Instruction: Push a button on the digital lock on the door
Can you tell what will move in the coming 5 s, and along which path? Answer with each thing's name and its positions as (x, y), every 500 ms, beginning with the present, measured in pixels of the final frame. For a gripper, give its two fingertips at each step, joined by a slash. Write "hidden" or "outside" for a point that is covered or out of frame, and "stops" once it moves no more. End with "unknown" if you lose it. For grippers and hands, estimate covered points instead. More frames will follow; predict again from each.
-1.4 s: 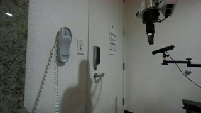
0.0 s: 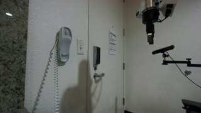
gripper: (151, 45)/(150, 42) (150, 45)/(150, 42) (136, 41)/(132, 39) (131, 42)/(126, 41) (130, 43)/(125, 43) (125, 47)/(120, 46) (124, 53)/(118, 53) (122, 54)/(117, 53) (119, 53)/(118, 53) stops

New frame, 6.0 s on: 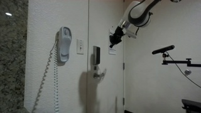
gripper: (110, 48)/(110, 48) (110, 48)/(110, 48) (110, 48)/(109, 48) (103, 48)/(103, 48) (102, 55)/(102, 55) (102, 55)/(102, 55) (104, 56)/(103, 56) (106, 53)/(106, 53) (106, 49)/(105, 49) (102, 49)/(102, 48) (100, 50)/(100, 50)

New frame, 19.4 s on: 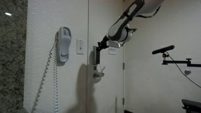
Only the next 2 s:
gripper: (99, 51)/(99, 51) (100, 51)/(100, 51) (104, 53)/(104, 53) (110, 57)/(110, 57) (119, 54)/(118, 54)

